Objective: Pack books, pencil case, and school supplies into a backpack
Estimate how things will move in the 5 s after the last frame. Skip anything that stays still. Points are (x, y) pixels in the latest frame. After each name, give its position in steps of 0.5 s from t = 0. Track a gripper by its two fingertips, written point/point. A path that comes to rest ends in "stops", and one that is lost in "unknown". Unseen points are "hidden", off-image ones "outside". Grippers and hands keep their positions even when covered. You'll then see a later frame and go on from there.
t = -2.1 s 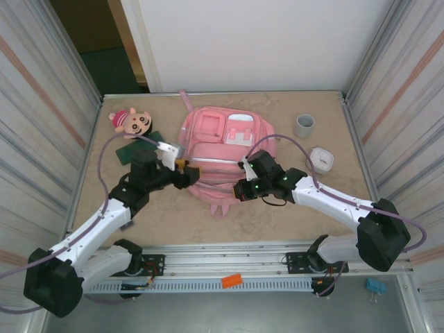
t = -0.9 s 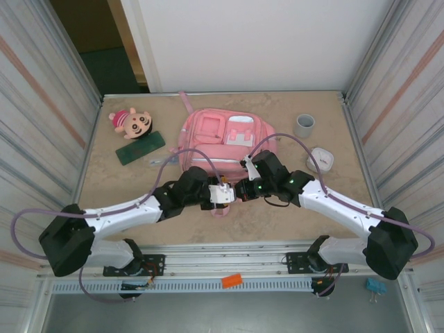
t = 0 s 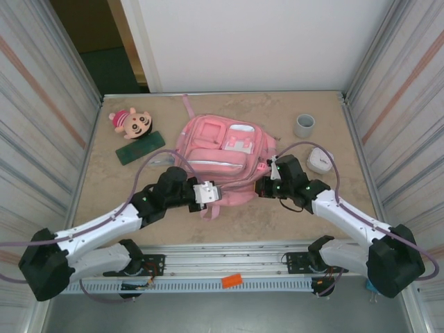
pink backpack: (225, 159) (225, 165) (225, 171) (225, 173) (225, 172) (222, 181) (219, 187) (217, 191) stops
robot's left gripper: (218, 190)/(218, 191) (215, 193)/(216, 193) (223, 185)/(226, 205) (222, 181)/(223, 203) (227, 185)/(227, 197) (219, 187)/(219, 187) (212, 194)/(212, 195) (214, 197)/(214, 197) (212, 199)/(212, 200) (211, 198)/(211, 198) (210, 196)/(210, 197)
robot's right gripper: (257, 184)/(257, 184) (278, 172)/(278, 172) (277, 162)/(287, 167) (276, 177)/(286, 179) (276, 177)/(287, 179) (268, 179)/(279, 180) (254, 183)/(267, 181) (249, 183)/(262, 182) (247, 184)/(254, 184) (248, 189)/(255, 188) (250, 192)/(254, 191)

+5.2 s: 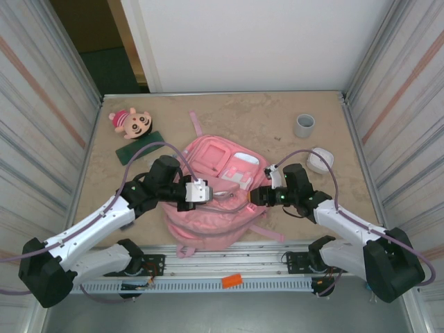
pink backpack: (215, 191) (216, 190) (219, 188) (220, 183) (223, 182) (226, 180) (225, 179) (225, 178) (225, 178) (225, 176) (225, 174)
robot's left gripper: (210, 194)/(210, 195) (211, 192)/(211, 193) (213, 190)/(213, 191) (215, 187)/(215, 188) (215, 187)/(215, 188) (217, 188)/(217, 188) (216, 183)/(216, 184) (216, 182)/(216, 183) (216, 182)/(216, 182) (214, 176)/(214, 176) (212, 171)/(212, 172)
robot's right gripper: (248, 194)/(255, 192) (253, 194)/(256, 193) (254, 189)/(256, 189) (249, 187)/(255, 188) (254, 187)/(255, 187) (260, 181)/(261, 182) (252, 186)/(253, 186) (254, 189)/(258, 189) (257, 189)/(258, 189) (250, 187)/(250, 187) (255, 185)/(256, 185)

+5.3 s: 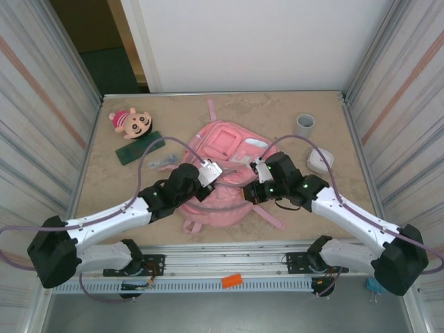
small translucent blue stationery item: (163, 162) (162, 162) (154, 165) (148, 166) stops
robot's left gripper: (213, 172)/(213, 172) (218, 172)/(218, 172) (225, 181)/(226, 182) (231, 170)/(231, 171) (230, 171)/(230, 171) (229, 180)/(230, 181) (220, 165)/(224, 171) (203, 178)/(214, 185) (214, 200)/(223, 206) (222, 202)/(231, 209) (222, 204)/(232, 212)
robot's right gripper: (243, 191)/(244, 191) (231, 187)/(232, 186) (251, 182)/(252, 182) (240, 186)/(240, 186) (248, 177)/(258, 177) (241, 172)/(249, 176) (243, 166)/(244, 167) (240, 172)/(241, 172) stops

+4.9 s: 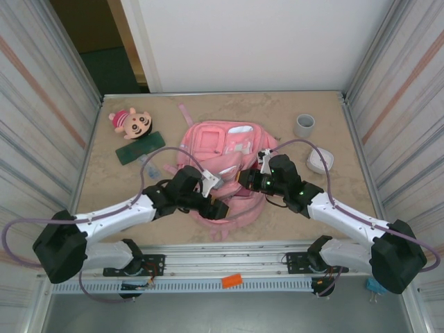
pink backpack: (225, 174) (225, 174) (225, 174) (225, 174) (225, 175) (226, 175) (228, 174) (237, 171) (239, 170) stops
robot's left gripper: (220, 204)/(230, 211) (225, 200)/(233, 206) (228, 201)/(236, 207) (229, 201)/(236, 208) (232, 199)/(238, 208) (234, 198)/(239, 204) (233, 198)/(233, 199) (210, 195)/(210, 195) (218, 192)/(218, 192) (208, 186)/(208, 186) (213, 188)/(213, 188)
robot's right gripper: (238, 174)/(239, 174) (238, 172)/(239, 172) (240, 172)/(241, 172) (240, 172)/(241, 172) (239, 173)/(241, 173) (240, 173)/(241, 173) (241, 173)/(242, 173) (253, 165)/(255, 166) (227, 170)/(234, 172) (236, 156)/(237, 157) (238, 151)/(246, 156)

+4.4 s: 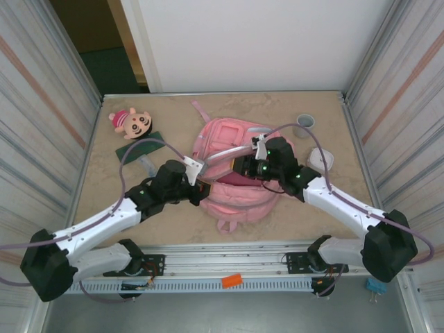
pink backpack: (239, 169) (241, 169) (245, 164) (248, 165) (251, 168) (252, 172) (253, 176) (243, 160) (243, 158) stops
robot's left gripper: (212, 187)/(212, 187) (211, 188)/(211, 188) (229, 185)/(229, 185) (212, 169)/(212, 169) (212, 173)/(212, 173) (203, 161)/(203, 161) (189, 149)/(198, 149) (178, 148)/(191, 147) (187, 154)/(198, 152) (208, 145)/(219, 144) (204, 163)/(215, 161)
robot's right gripper: (232, 161)/(234, 162) (240, 148)/(246, 152) (239, 156)/(243, 158) (252, 144)/(254, 146) (238, 163)/(245, 166) (245, 151)/(247, 152) (247, 148)/(249, 149) (227, 142)/(233, 145) (222, 167)/(237, 170) (262, 146)/(276, 151) (251, 170)/(264, 174)

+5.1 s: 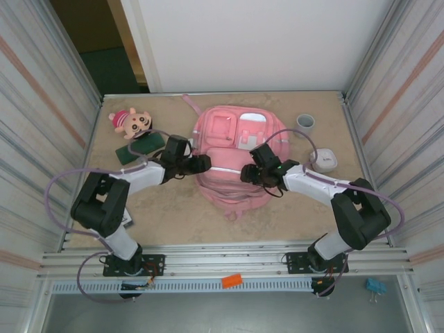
pink backpack: (240, 157) (228, 159) stops
dark green pencil case: (140, 148) (140, 148) (140, 148) (144, 155) (147, 162) (147, 162) (147, 162) (147, 162) (148, 162) (154, 160) (169, 155)
small translucent blue stationery item: (148, 166) (148, 166) (148, 166) (152, 175) (154, 183) stops
robot's left gripper: (200, 165)/(211, 163) (153, 145)/(169, 139) (137, 140)/(152, 133) (141, 146)/(155, 139) (146, 160)/(162, 153) (156, 126)/(170, 140) (164, 143)/(168, 163) (161, 144)/(166, 163) (164, 148)/(168, 162) (164, 145)/(170, 157) (155, 119)/(168, 127)
robot's right gripper: (246, 173)/(259, 176) (231, 161)/(245, 162) (230, 161)/(244, 162) (229, 164)/(243, 164) (231, 163)/(246, 163) (233, 164)/(248, 164) (233, 163)/(249, 163) (230, 166)/(247, 165) (230, 166)/(246, 165) (230, 165)/(247, 165) (224, 165)/(240, 162)

